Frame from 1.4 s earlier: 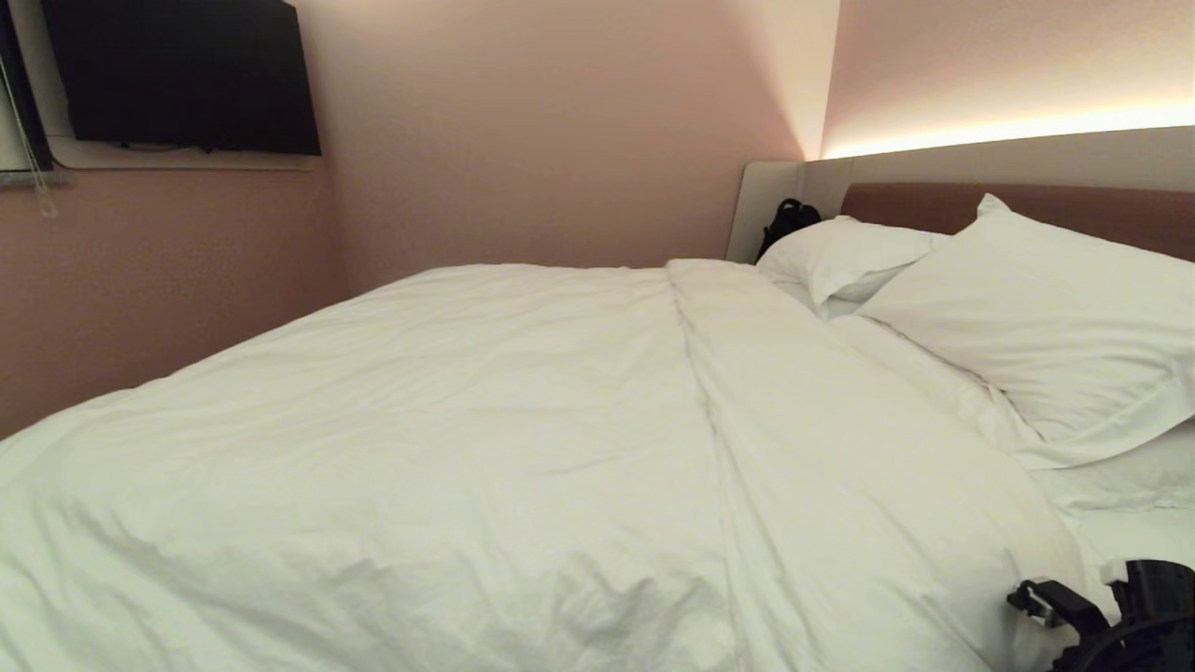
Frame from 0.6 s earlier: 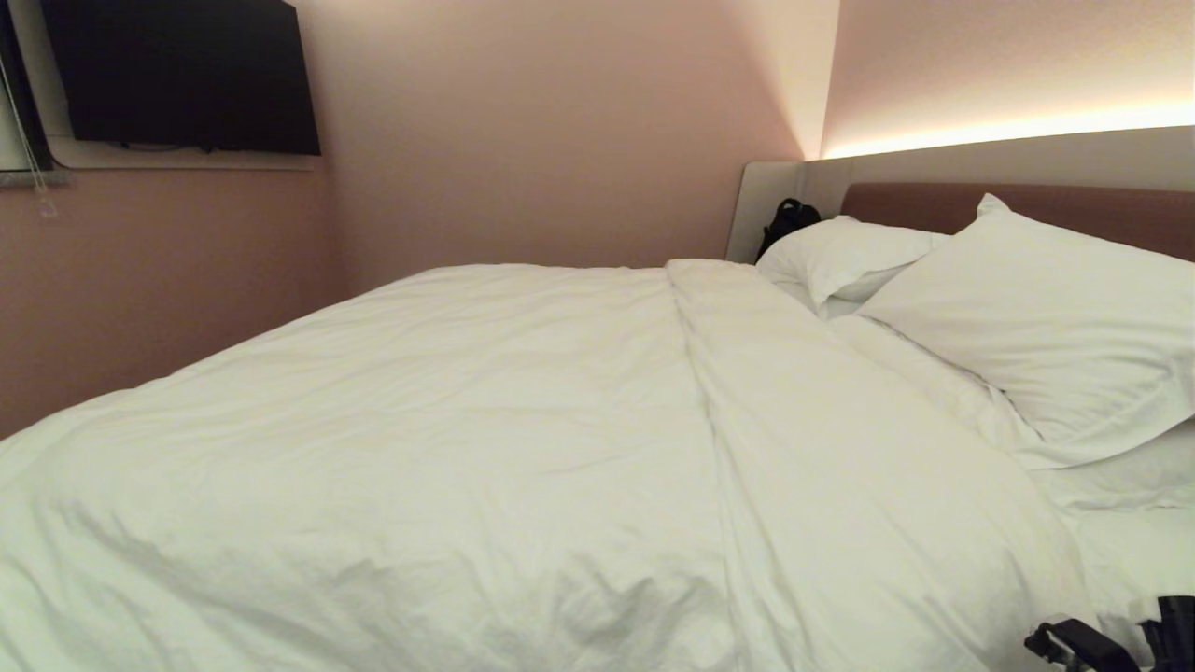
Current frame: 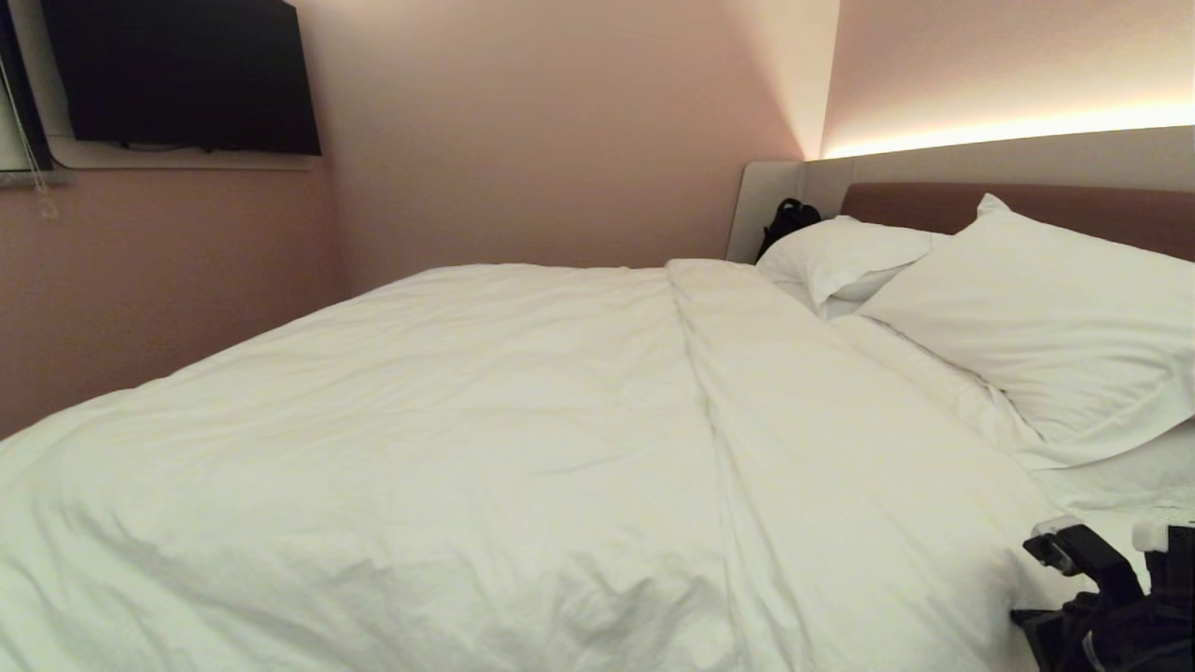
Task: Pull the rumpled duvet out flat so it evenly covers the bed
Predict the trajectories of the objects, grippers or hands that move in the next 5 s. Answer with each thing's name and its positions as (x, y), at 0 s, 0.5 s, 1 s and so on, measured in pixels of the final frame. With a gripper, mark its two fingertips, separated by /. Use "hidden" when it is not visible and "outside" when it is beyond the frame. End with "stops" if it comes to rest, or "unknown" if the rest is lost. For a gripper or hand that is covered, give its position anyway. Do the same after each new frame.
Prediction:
robot's right gripper: (1012, 618)/(1012, 618) (969, 599)/(970, 599) (972, 543)/(972, 543) (990, 657)/(991, 657) outside outside outside outside outside outside (947, 670)/(947, 670)

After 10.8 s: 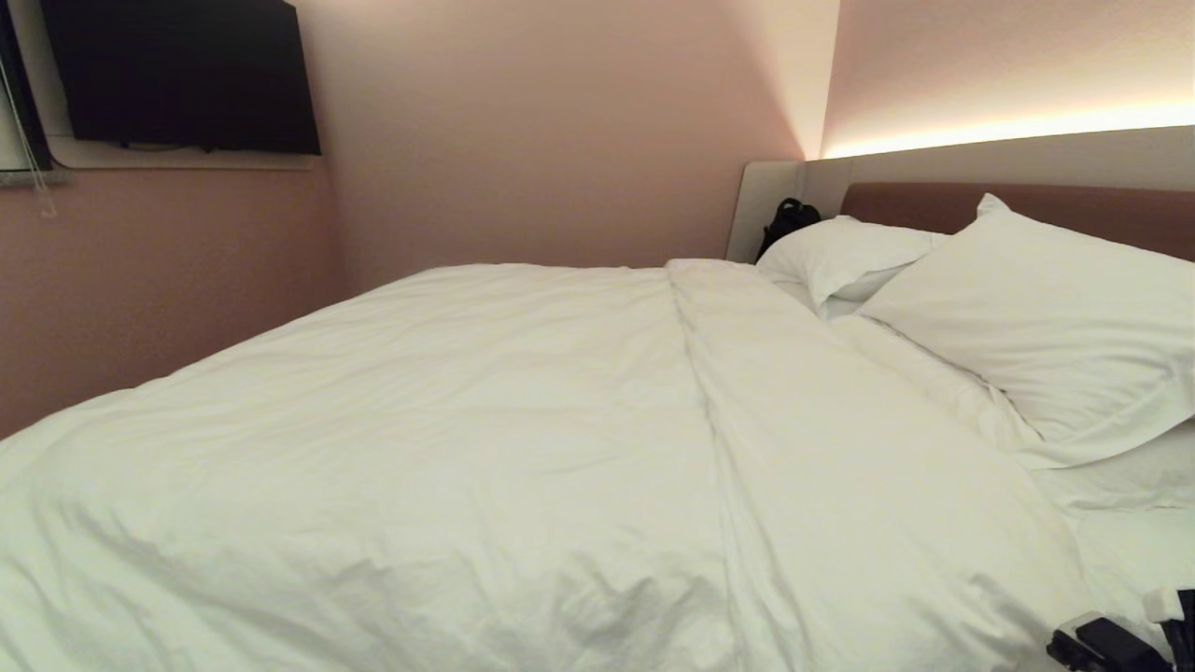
robot's right gripper: outside outside outside outside outside (1146, 647)/(1147, 647) (1168, 581)/(1168, 581) outside outside outside outside

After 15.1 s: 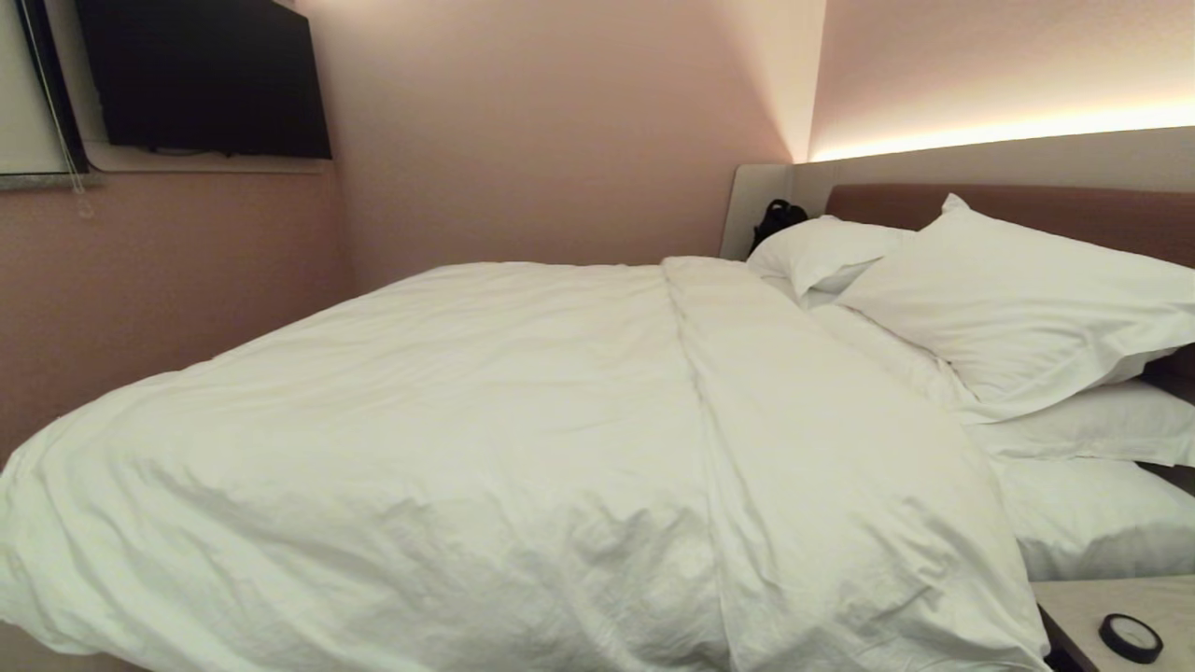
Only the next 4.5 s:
white duvet: (545, 470) (585, 469) (630, 468) (675, 467) (716, 465) (749, 465) (780, 463) (810, 462) (840, 461) (871, 460)

